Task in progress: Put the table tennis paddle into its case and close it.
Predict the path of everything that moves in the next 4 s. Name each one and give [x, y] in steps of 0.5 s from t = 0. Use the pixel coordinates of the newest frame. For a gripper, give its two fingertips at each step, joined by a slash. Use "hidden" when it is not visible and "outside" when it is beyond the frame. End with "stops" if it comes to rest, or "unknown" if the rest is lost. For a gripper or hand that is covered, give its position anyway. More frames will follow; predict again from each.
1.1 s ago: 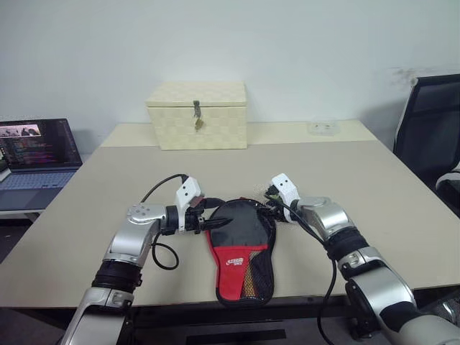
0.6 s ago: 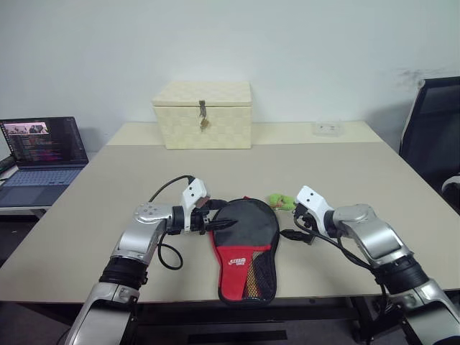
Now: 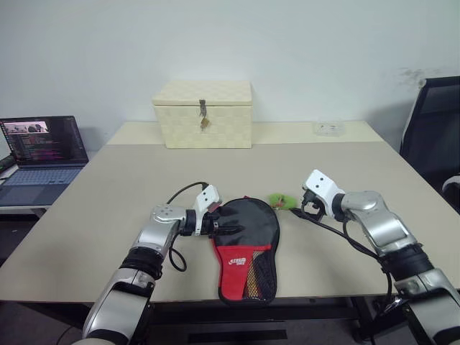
red and black paddle case: [245, 248] [246, 248] [248, 249] [252, 249] [254, 251] [257, 252] [257, 252] [255, 252] [246, 251]
green plush zipper charm: [282, 202] [284, 201] [289, 202] [305, 219] [310, 259] [301, 297] [295, 329] [277, 330] [267, 314]
left gripper: [244, 229]/[238, 212] [251, 231]/[245, 215] [257, 233]/[250, 216] [261, 231]/[254, 216] [264, 233]/[257, 218] [269, 234]/[261, 219] [270, 233]/[263, 218] [269, 232]/[262, 218] [244, 226]/[236, 210]
right gripper: [289, 209]/[296, 201] [284, 208]/[289, 201] [284, 211]/[287, 206] [302, 226]/[304, 221] [308, 270]/[310, 265] [299, 310]/[301, 303] [296, 340]/[296, 328] [294, 327]/[287, 299] [289, 234]/[296, 217]

